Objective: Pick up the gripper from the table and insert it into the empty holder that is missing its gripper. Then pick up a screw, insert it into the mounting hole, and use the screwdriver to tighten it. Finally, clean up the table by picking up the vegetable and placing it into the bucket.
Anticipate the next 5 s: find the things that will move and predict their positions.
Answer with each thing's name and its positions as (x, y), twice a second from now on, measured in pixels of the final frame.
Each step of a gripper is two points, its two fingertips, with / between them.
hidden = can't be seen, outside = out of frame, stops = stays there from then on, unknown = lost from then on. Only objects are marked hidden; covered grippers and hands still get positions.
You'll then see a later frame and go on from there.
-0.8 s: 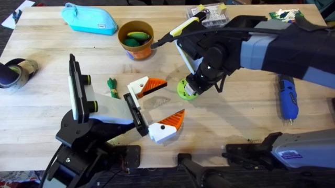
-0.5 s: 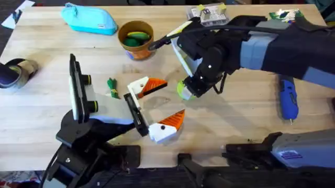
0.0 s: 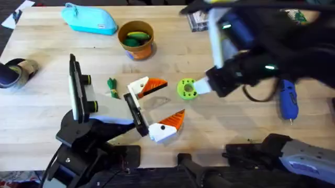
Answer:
small black screw: (192, 96) (192, 96) hidden hidden hidden hidden hidden hidden (144, 86) stops
robot's right gripper: (199, 86)/(207, 81) (201, 92)/(210, 88) (192, 93)/(200, 90) (192, 95)/(197, 92) (194, 93)/(194, 93) (197, 93)/(197, 93) (196, 63)/(196, 63) (157, 60)/(157, 60) (145, 79)/(145, 79) (144, 80)/(144, 80) (143, 81)/(143, 81)

